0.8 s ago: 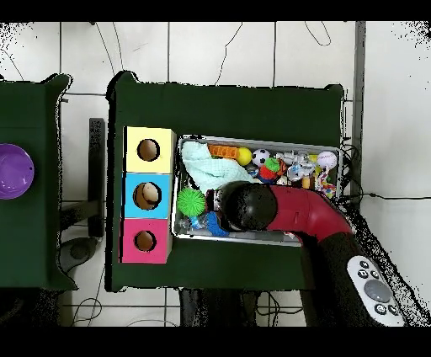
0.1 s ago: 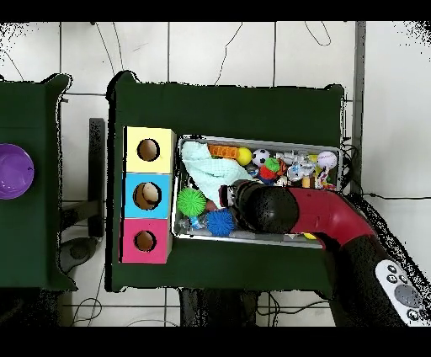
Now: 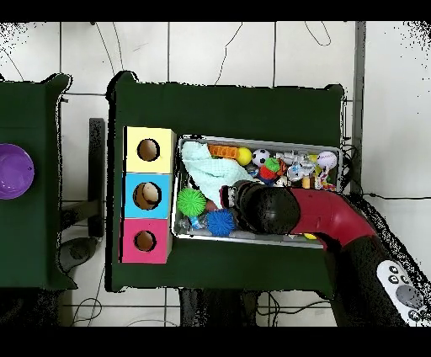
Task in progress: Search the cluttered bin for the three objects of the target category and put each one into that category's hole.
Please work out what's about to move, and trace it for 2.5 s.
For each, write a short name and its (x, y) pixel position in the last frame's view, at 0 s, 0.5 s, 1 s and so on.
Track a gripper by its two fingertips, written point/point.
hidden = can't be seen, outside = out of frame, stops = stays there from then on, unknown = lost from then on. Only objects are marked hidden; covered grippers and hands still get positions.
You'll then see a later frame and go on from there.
gripper: (229, 191)/(244, 190) (227, 192)/(241, 189) (227, 186)/(241, 182) (227, 172)/(241, 166) (226, 159)/(240, 151) (239, 151)/(253, 143)

